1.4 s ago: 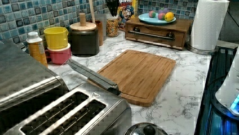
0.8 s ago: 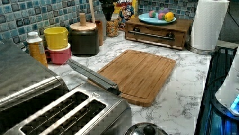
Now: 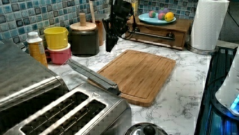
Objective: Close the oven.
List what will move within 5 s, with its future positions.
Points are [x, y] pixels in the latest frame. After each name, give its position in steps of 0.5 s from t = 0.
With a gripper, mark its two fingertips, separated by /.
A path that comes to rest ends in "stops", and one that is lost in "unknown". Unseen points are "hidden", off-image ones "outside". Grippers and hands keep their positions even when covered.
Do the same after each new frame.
glass oven door with gray handle: [80, 86] [80, 86] [80, 86] [80, 86] [80, 86] [80, 86] [79, 86] [78, 84] [76, 81] [72, 77] [67, 76]
black robot gripper: [109, 52]/[108, 51] [112, 65]/[110, 64] [111, 73]/[109, 72] [105, 79]/[103, 78] [99, 79]/[97, 78] [97, 79]/[95, 77] [97, 77]/[94, 76] [95, 73]/[92, 71] [90, 66]/[87, 65] [81, 60]/[78, 58] [68, 53]/[64, 52]

